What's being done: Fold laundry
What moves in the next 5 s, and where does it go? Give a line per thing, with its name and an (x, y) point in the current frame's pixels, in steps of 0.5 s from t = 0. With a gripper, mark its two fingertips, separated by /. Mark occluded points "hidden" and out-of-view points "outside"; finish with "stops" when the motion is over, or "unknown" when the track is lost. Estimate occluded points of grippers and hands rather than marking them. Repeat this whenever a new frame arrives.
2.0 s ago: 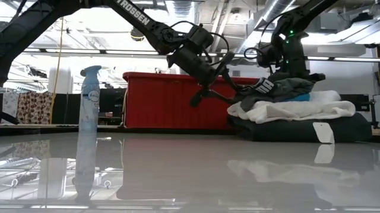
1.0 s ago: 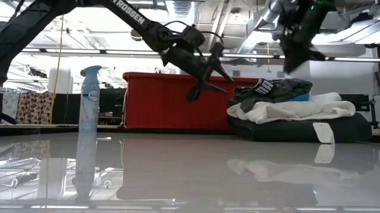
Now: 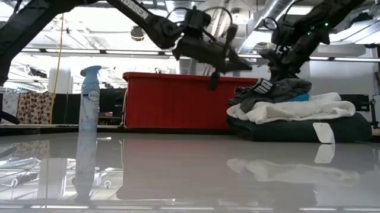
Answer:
robot's left gripper: (253, 64)/(253, 64) (260, 90)/(260, 90) (253, 80)/(253, 80) (234, 44)/(235, 40) (196, 44)/(199, 40) (182, 64)/(185, 61) (182, 65)/(185, 61) (181, 72)/(185, 69) (178, 79)/(182, 77) (178, 81)/(182, 79) (179, 83)/(182, 81)
robot's right gripper: (265, 93)/(265, 93) (268, 102)/(268, 102) (260, 83)/(262, 85) (255, 54)/(256, 56) (226, 61)/(227, 62) (228, 94)/(229, 94) (220, 72)/(221, 72) (217, 87)/(219, 87) (215, 102)/(216, 101) (210, 98)/(211, 98) (218, 104)/(225, 103)

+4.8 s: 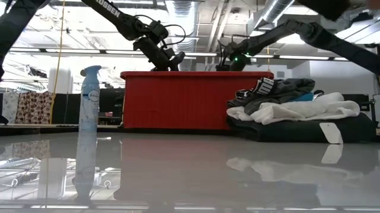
navy shorts: hidden hidden hidden hidden hidden hidden (185, 39) (141, 71) (86, 110) (81, 120) (75, 130)
robot's left gripper: (178, 83)/(182, 81) (179, 83)/(182, 81) (178, 83)/(182, 81) (177, 84)/(181, 82) (176, 83)/(180, 81) (184, 57)/(186, 54) (164, 0)/outside outside outside outside outside
robot's right gripper: (217, 94)/(221, 93) (215, 119)/(221, 117) (225, 133)/(229, 131) (226, 117)/(226, 117) (222, 74)/(223, 74) (217, 21)/(217, 21) (198, 5)/(197, 6) (140, 43)/(140, 44) (105, 56)/(107, 68) outside outside

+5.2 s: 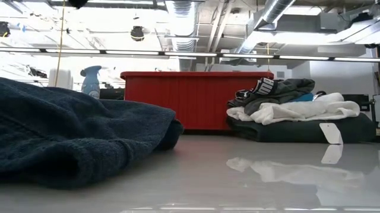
navy shorts: (74, 133) (74, 133) (74, 133) (74, 133) (74, 134) (81, 127) (109, 97) (82, 95) stops
robot's left gripper: outside outside (102, 5)/outside (54, 125)/outside (79, 158)/(28, 177) (84, 155)/(82, 156) (146, 0)/(146, 0) outside outside stops
robot's right gripper: outside outside outside outside outside outside outside outside (185, 24)/(181, 55) (159, 83)/(166, 98) (161, 108)/(169, 117)

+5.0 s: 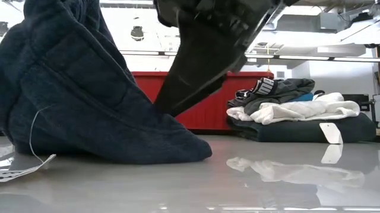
navy shorts: (80, 96) (81, 98) (144, 85) (190, 77) (187, 85) (188, 87) (198, 106) (217, 115) (217, 131) (208, 138) (208, 138)
robot's left gripper: outside outside outside (163, 12)/(163, 12) (159, 18)/(159, 18) (138, 43)/(138, 43) (111, 70)/(111, 70) (77, 77)/(77, 76) (33, 93)/(28, 86) outside (45, 103)/(63, 94)
robot's right gripper: (161, 108)/(169, 117) (175, 146)/(175, 153) (207, 90)/(207, 91) (222, 51)/(222, 52) (222, 51)/(222, 51) (236, 58)/(237, 59) (264, 84)/(264, 85) (316, 89)/(308, 95) outside/(364, 97) (346, 61)/(304, 85) (224, 67)/(226, 81)

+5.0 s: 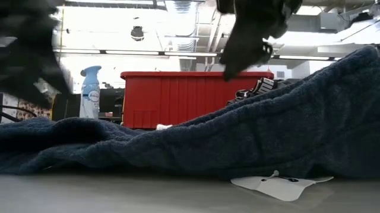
navy shorts: (208, 138) (208, 138) (208, 138) (208, 138) (208, 138) (203, 137) (185, 136) (144, 133) (132, 131) (132, 131) (135, 130)
robot's left gripper: (45, 103)/(63, 94) (121, 86)/(134, 85) (113, 102)/(123, 93) (120, 129)/(132, 120) (141, 140)/(152, 132) (150, 128)/(150, 128) (135, 133)/(135, 133) (117, 113)/(117, 113) (113, 103)/(113, 103) stops
robot's right gripper: (224, 67)/(226, 81) outside/(239, 18) outside/(258, 4) outside/(252, 10) outside/(252, 10) (257, 6)/(264, 32) (276, 145)/(293, 144) (203, 137)/(219, 140) (174, 42)/(182, 58) (53, 50)/(77, 63) outside/(22, 83)

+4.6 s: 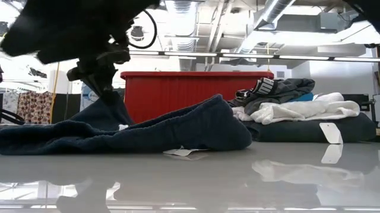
navy shorts: (132, 131) (136, 130) (140, 130) (145, 130) (157, 129) (166, 124) (173, 118) (180, 113) (187, 114) (187, 117) (187, 118)
robot's left gripper: (111, 104)/(111, 104) (112, 103)/(112, 103) (112, 103)/(112, 103) (112, 103)/(112, 103) (115, 102)/(115, 102) (127, 87)/(127, 87) (146, 67)/(146, 67) (163, 75)/(163, 75) (187, 76)/(187, 76) (196, 90)/(196, 90) (199, 86)/(200, 83)
robot's right gripper: (19, 45)/(52, 58) outside/(23, 107) (38, 147)/(67, 137) (46, 124)/(48, 124) (52, 116)/(55, 116) (22, 66)/(27, 68) (49, 25)/(53, 27) outside outside outside outside

